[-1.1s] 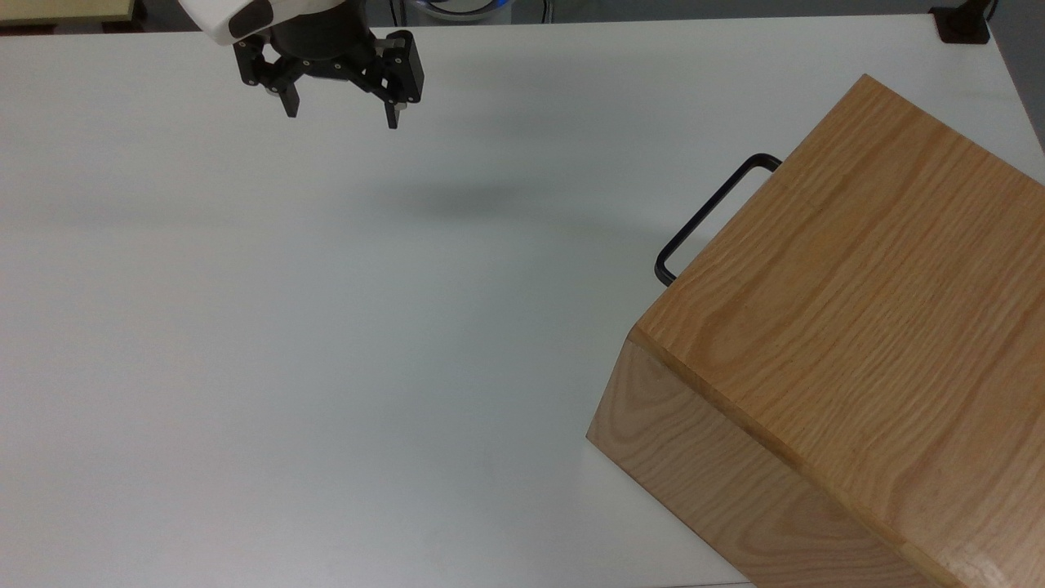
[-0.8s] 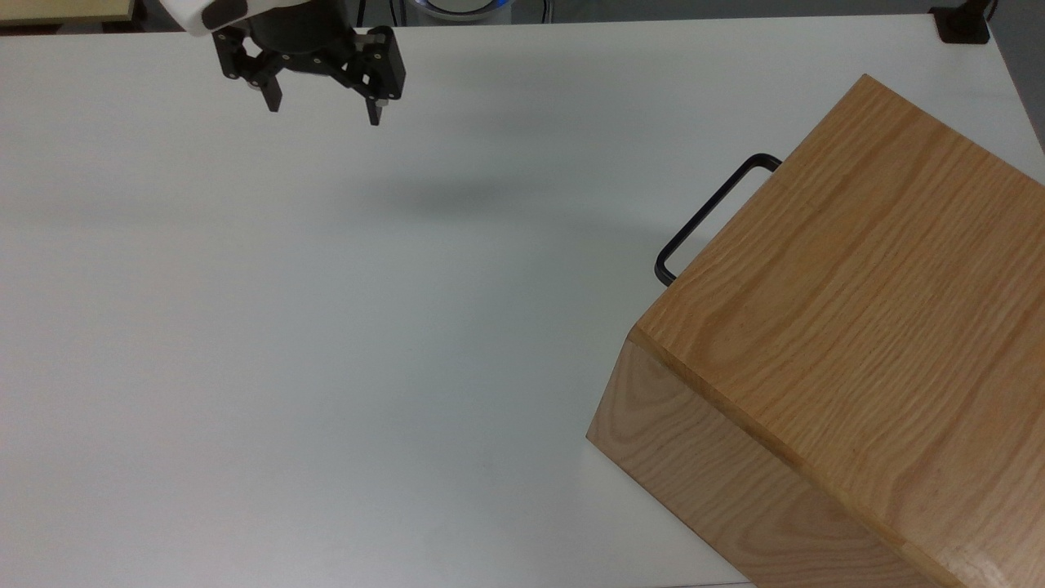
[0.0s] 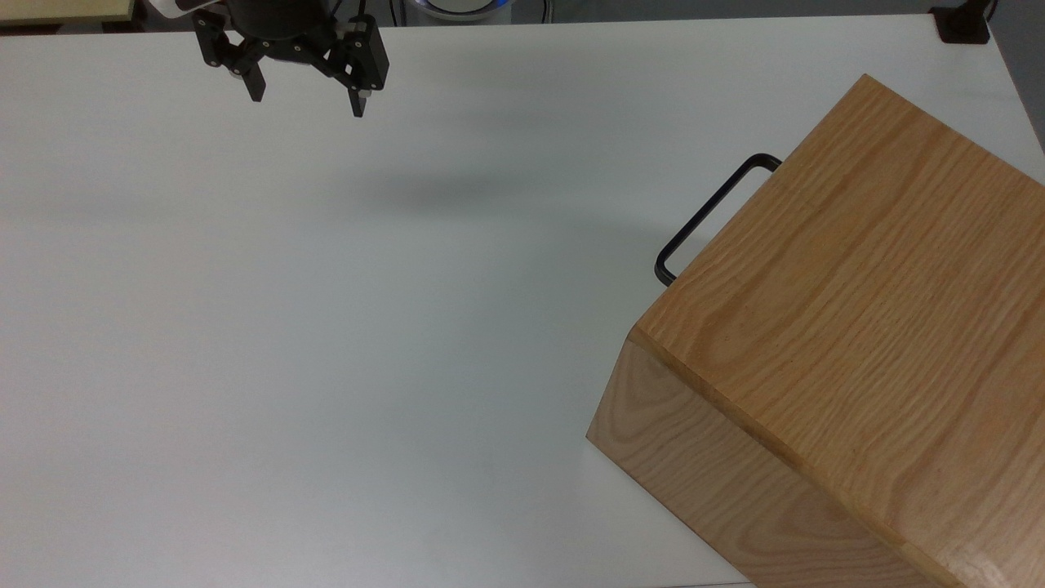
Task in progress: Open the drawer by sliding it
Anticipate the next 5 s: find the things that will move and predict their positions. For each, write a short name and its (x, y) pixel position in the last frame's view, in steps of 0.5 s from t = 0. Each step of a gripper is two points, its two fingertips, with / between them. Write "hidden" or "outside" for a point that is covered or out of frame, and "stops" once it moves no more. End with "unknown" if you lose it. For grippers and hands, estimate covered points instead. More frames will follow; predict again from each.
wooden drawer with black handle: (856, 333) (856, 333) (856, 333) (856, 333) (856, 333) (856, 333) (856, 333) (849, 329) (836, 321) (802, 295) (750, 257)
gripper: (267, 99)/(358, 113) (270, 100)/(361, 115) (278, 110)/(368, 123) (277, 117)/(367, 128) (345, 108)/(430, 124) (536, 154)/(619, 176) (650, 195)/(718, 216) (694, 219)/(718, 226) (699, 223)/(706, 226) (660, 196)/(667, 198) (606, 158)/(612, 160)

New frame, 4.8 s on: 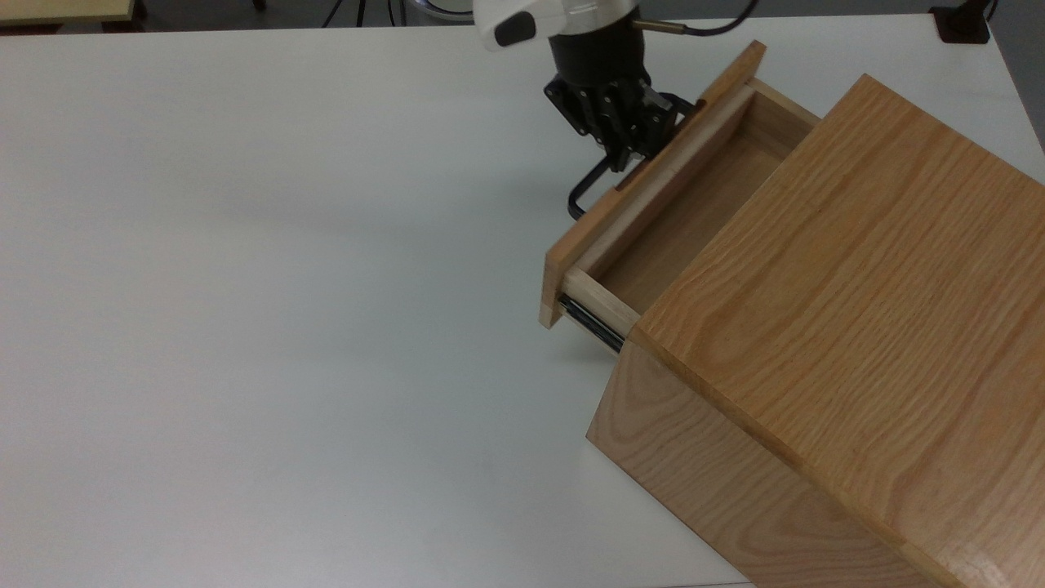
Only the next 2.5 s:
wooden drawer with black handle: (767, 269) (728, 241) (691, 219) (666, 209) stops
gripper: (627, 173)/(633, 175) (581, 142)/(587, 143) (551, 127)/(556, 129) (522, 110)/(532, 113) (499, 66)/(560, 79) outside

